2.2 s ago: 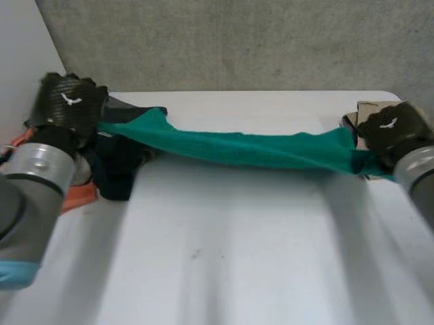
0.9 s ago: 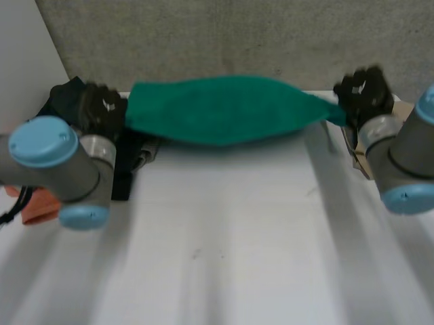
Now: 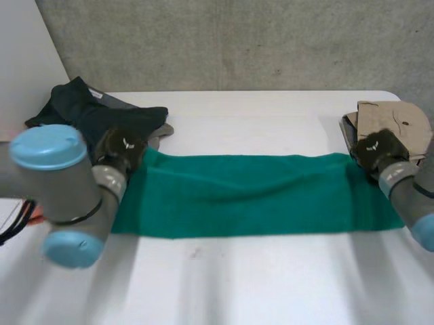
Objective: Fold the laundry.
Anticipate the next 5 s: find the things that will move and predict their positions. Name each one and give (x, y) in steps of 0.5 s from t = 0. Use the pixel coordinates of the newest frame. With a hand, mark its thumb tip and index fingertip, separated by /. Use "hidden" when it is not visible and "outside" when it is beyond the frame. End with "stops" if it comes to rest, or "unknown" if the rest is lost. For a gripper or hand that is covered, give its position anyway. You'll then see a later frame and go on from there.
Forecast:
green towel: (251, 195) (248, 185) (250, 185) (258, 188) (257, 188) (290, 195) (283, 196) (257, 198) (251, 202) (237, 207) (215, 212)
left robot hand: (140, 165)/(144, 151) (168, 135)/(168, 112) (159, 166)/(171, 129) (159, 168)/(170, 127) (157, 171)/(169, 128) (151, 180)/(165, 126) (133, 171)/(144, 109) (152, 164)/(167, 98) (180, 184)/(200, 117) (173, 206)/(189, 134) (164, 186)/(176, 114)
right robot hand: (366, 175)/(353, 156) (351, 150)/(340, 112) (372, 221)/(353, 177) (414, 207)/(401, 184) (404, 212)/(392, 191) outside (224, 177)/(204, 152) (244, 196)/(221, 151) (286, 208)/(263, 158) (293, 190)/(273, 158) (231, 204)/(199, 139)

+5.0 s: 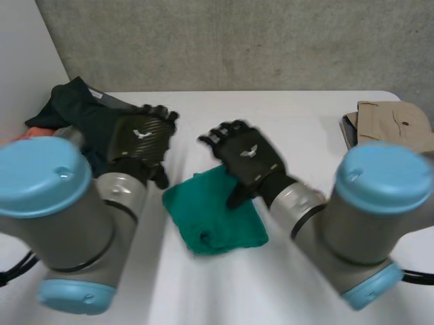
green towel: (215, 212) (218, 218) (215, 215) (212, 211) (267, 178) (337, 138) (407, 98) (407, 126) (407, 133) stops
dark navy shorts: (102, 131) (102, 131) (102, 131) (102, 131) (102, 131) (102, 131) (102, 131) (102, 131) (102, 131) (102, 131) (113, 129)
left robot hand: (164, 186)/(176, 114) (197, 259)/(206, 194) (200, 228)/(220, 163) (203, 198)/(235, 132) (215, 188)/(251, 116) (228, 182)/(268, 105) (241, 177)/(285, 94) (246, 186)/(292, 107) (240, 155)/(281, 66) (116, 135)/(126, 95) (128, 116)/(140, 84)
right robot hand: (231, 204)/(199, 139) (248, 232)/(227, 181) (248, 242)/(222, 189) (247, 252)/(217, 197) (299, 211)/(276, 166) (365, 158)/(350, 125) (431, 105)/(424, 85) (431, 144)/(428, 113) outside (296, 213)/(258, 154) (316, 222)/(281, 163)

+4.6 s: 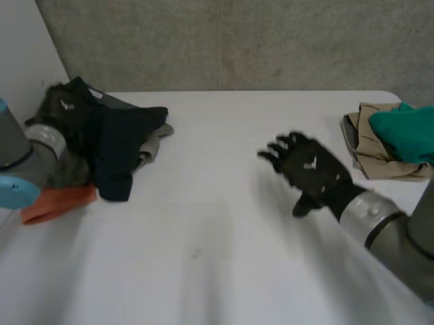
dark navy shorts: (102, 131) (115, 129) (214, 196) (209, 194) (223, 200) (287, 207) (301, 209) (300, 209) (300, 209) (307, 211) (252, 195)
gray towel: (78, 156) (83, 156) (102, 166) (99, 173) (101, 175) (118, 173) (108, 141) (70, 139) (58, 141) stops
left robot hand: (85, 132)/(88, 105) (139, 112)/(153, 79) (263, 183)/(288, 150) (137, 170)/(149, 115) (114, 179)/(123, 125) (134, 177)/(146, 142) (100, 115)/(100, 91) (100, 114)/(95, 67) (219, 187)/(232, 134) (271, 222)/(283, 184) (211, 143)/(218, 116)
right robot hand: (296, 213)/(258, 154) (321, 225)/(287, 166) (355, 198)/(338, 137) (265, 194)/(240, 154) (251, 196)/(234, 170) (319, 199)/(302, 165) (331, 207)/(313, 173) (331, 210)/(313, 176) (366, 204)/(339, 145) (365, 202)/(342, 167) (285, 188)/(272, 154)

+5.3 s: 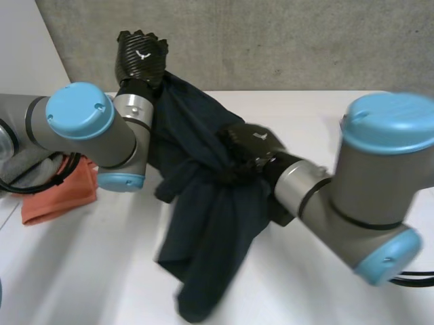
dark navy shorts: (210, 183) (202, 205) (202, 207) (203, 202) (209, 182) (219, 180) (230, 179) (237, 177) (237, 177) (240, 177) (245, 157)
left robot hand: (161, 80)/(165, 58) (138, 127)/(147, 67) (179, 245)/(193, 191) (182, 254)/(194, 216) (164, 166)/(173, 132) (162, 167)/(171, 134) (159, 167)/(168, 136) (167, 175)/(177, 138) (155, 236)/(172, 196) (161, 231)/(176, 198) (153, 169)/(165, 142)
right robot hand: (227, 177)/(219, 139) (283, 209)/(251, 153) (300, 204)/(258, 162) (285, 191)/(258, 162) (294, 142)/(275, 117) (297, 157)/(279, 132) (300, 172)/(283, 148) (302, 183)/(285, 158) (304, 186)/(290, 162) (304, 188)/(290, 164) (322, 164)/(306, 139)

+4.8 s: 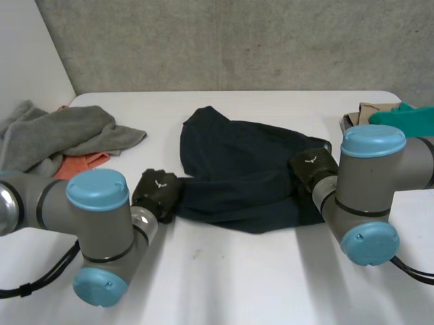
dark navy shorts: (243, 177) (248, 127) (244, 71) (235, 119) (241, 199) (244, 223) (248, 207) (252, 194) (250, 194) (258, 196) (269, 197)
left robot hand: (170, 217)/(181, 190) (129, 98)/(141, 71) (151, 14)/(151, 0) (162, 117)/(169, 95) (150, 246)/(165, 219) (174, 231)/(188, 205) (182, 186)/(193, 153) (188, 157)/(197, 118) (179, 182)/(186, 141) (157, 178)/(167, 129) (154, 171)/(170, 109)
right robot hand: (304, 190)/(289, 166) (349, 125)/(332, 98) (325, 24)/(315, 3) (304, 122)/(288, 99) (325, 242)/(309, 217) (330, 226)/(316, 196) (331, 186)/(317, 143) (332, 167)/(319, 115) (330, 214)/(316, 173) (344, 211)/(326, 178) (352, 186)/(333, 154)

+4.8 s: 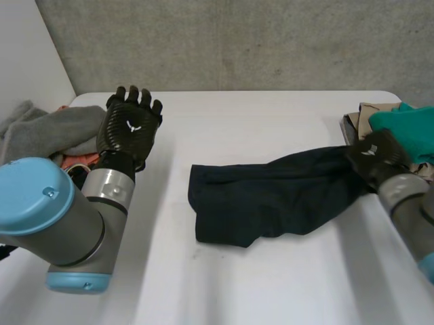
green towel: (408, 133) (408, 133) (408, 133) (408, 133) (408, 133) (408, 133) (408, 133) (408, 133) (407, 136) (406, 139) (406, 143)
dark navy shorts: (275, 196) (260, 198) (246, 201) (237, 204) (234, 206) (232, 205) (224, 194) (234, 154) (331, 130) (409, 113) (409, 121)
left robot hand: (142, 167)/(158, 102) (171, 178)/(187, 119) (201, 189)/(217, 137) (213, 200)/(228, 157) (203, 196)/(222, 147) (201, 188)/(231, 115) (194, 180)/(230, 121) (199, 175)/(229, 103) (226, 175)/(265, 97) (248, 175)/(293, 94) (246, 180)/(291, 101)
right robot hand: (365, 183)/(347, 156) (332, 190)/(313, 151) (300, 196)/(280, 147) (280, 204)/(261, 149) (273, 219)/(256, 162) (254, 249)/(221, 190) (250, 218)/(234, 175) (254, 166)/(241, 132) outside outside outside

